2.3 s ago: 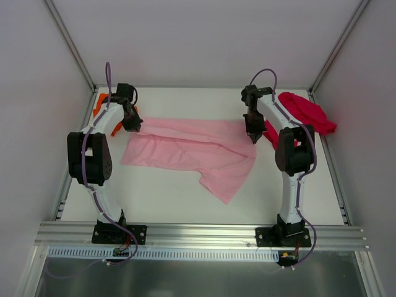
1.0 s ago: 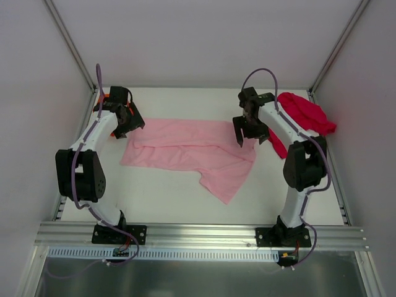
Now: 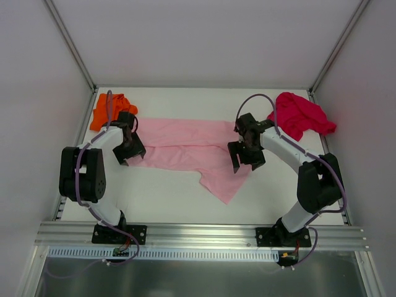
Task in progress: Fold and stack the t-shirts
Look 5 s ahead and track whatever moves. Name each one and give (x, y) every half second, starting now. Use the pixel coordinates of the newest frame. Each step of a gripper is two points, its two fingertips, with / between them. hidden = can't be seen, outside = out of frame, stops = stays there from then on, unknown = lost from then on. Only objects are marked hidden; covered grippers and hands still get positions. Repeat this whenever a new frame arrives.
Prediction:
pink t-shirt: (197, 151) (197, 151) (196, 153) (196, 153) (196, 153) (195, 153) (192, 150) (189, 140) (189, 136) stops
robot's left gripper: (128, 164)/(141, 158) (131, 166)/(139, 162) (135, 165)/(136, 165) (134, 166)/(134, 166) (134, 165)/(134, 165) (134, 164)/(134, 163) (132, 158)/(133, 158) (128, 139)/(129, 138) (127, 140)/(128, 139) (129, 137)/(129, 136) (135, 130)/(136, 130)
robot's right gripper: (235, 171)/(252, 169) (237, 171)/(253, 168) (237, 178)/(253, 175) (236, 181)/(252, 179) (238, 181)/(251, 179) (239, 176)/(239, 176) (231, 164)/(231, 164) (231, 143)/(232, 143) (241, 141)/(241, 141) (246, 139)/(247, 139) (241, 134)/(241, 134)

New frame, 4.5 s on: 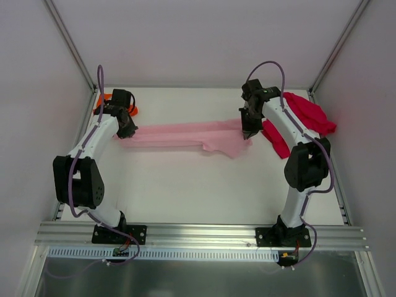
pink t-shirt: (190, 135) (191, 134) (192, 133) (192, 132) (193, 132) (194, 129) (194, 128) (194, 128) (194, 128) (194, 128) (194, 131)
robot's left gripper: (129, 136)/(130, 136) (136, 129)/(136, 129) (136, 128)/(136, 128) (136, 129)/(136, 129) (137, 132)/(137, 131) (141, 122)/(141, 121) (134, 126)/(148, 120) (144, 121)/(152, 118) (158, 126)/(161, 125) (159, 129)/(159, 129) (158, 139)/(158, 139)
robot's right gripper: (246, 138)/(247, 138) (241, 134)/(241, 134) (241, 122)/(241, 122) (241, 121)/(241, 121) (242, 119)/(242, 119) (247, 115)/(247, 115) (241, 114)/(257, 115) (249, 114)/(249, 114) (235, 130)/(235, 130) (232, 138)/(232, 138) (232, 137)/(232, 137)

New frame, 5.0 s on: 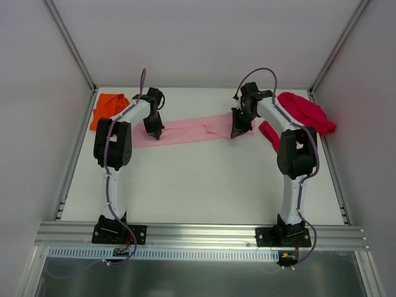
pink t-shirt: (194, 131) (195, 145) (199, 152) (199, 152) (200, 154) (202, 157) (199, 155) (198, 154) (198, 156) (197, 159) (200, 159)
robot's left gripper: (158, 139)/(158, 139) (172, 162)/(173, 162) (185, 173)/(186, 174) (177, 176)/(178, 176) (173, 183)/(174, 184) (190, 194)/(191, 194) (199, 186)/(199, 186) (179, 179)/(179, 179) (178, 185)/(178, 185) (182, 193)/(183, 193) (204, 185)/(204, 185)
robot's right gripper: (232, 137)/(232, 137) (232, 136)/(232, 137) (250, 132)/(250, 132) (253, 135)/(253, 135) (250, 137)/(250, 137) (238, 133)/(238, 133) (224, 122)/(224, 122) (234, 121)/(234, 121) (246, 115)/(246, 115) (227, 124)/(227, 124) (213, 128)/(213, 128)

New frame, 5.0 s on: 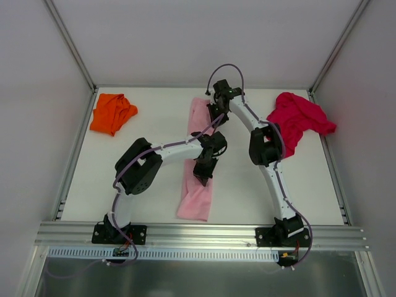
robot's left gripper: (205, 185)/(205, 185) (206, 185)/(207, 185) (197, 165)/(208, 169) (174, 178)/(185, 180) (167, 202)/(177, 205) (176, 210)/(185, 215) (192, 204)/(200, 210) (196, 188)/(203, 192) (211, 130)/(219, 133) (195, 140)/(203, 142) (194, 143)/(202, 146)
robot's right gripper: (213, 129)/(213, 129) (230, 123)/(231, 123) (245, 110)/(263, 107) (245, 136)/(262, 132) (236, 141)/(252, 137) (232, 143)/(248, 139) (232, 143)/(247, 140) (232, 143)/(247, 139) (236, 141)/(252, 137) (256, 136)/(271, 134) (272, 133)/(289, 133)

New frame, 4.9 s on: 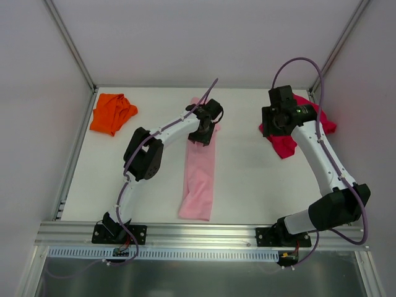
robot's left gripper: (195, 143)/(203, 145) (190, 146)/(196, 148) (190, 149)/(190, 149) (180, 147)/(181, 147) (170, 140)/(185, 143) (174, 169)/(189, 172) (164, 195)/(178, 197) (168, 204)/(181, 208) (179, 207)/(191, 214) (186, 212)/(197, 220) (188, 216)/(192, 219)
robot's right gripper: (269, 134)/(286, 133) (272, 133)/(289, 133) (268, 133)/(285, 133) (267, 133)/(284, 133) (265, 136)/(281, 136) (264, 136)/(280, 136) (263, 133)/(279, 132) stops

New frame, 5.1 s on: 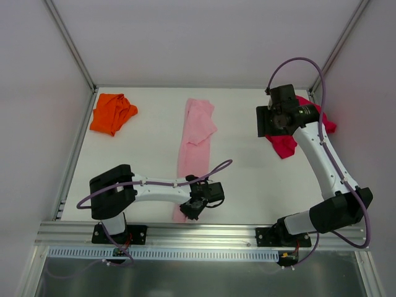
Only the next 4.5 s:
pink t-shirt: (194, 159) (194, 158) (197, 147) (199, 141) (198, 138) (198, 136) stops
robot's left gripper: (189, 216)/(190, 217) (187, 212)/(188, 213) (195, 185)/(196, 186) (199, 166)/(200, 166) (198, 154)/(199, 154) (194, 144)/(194, 145) (193, 142)/(194, 142) (182, 128)/(184, 129) (189, 126)/(195, 129) (192, 139)/(198, 142)
robot's right gripper: (261, 134)/(277, 132) (262, 132)/(279, 130) (264, 122)/(282, 121) (265, 123)/(282, 122) (266, 130)/(283, 129) (266, 132)/(283, 131) (263, 134)/(280, 132) (258, 136)/(274, 134) (253, 138)/(269, 135) (254, 138)/(270, 135)

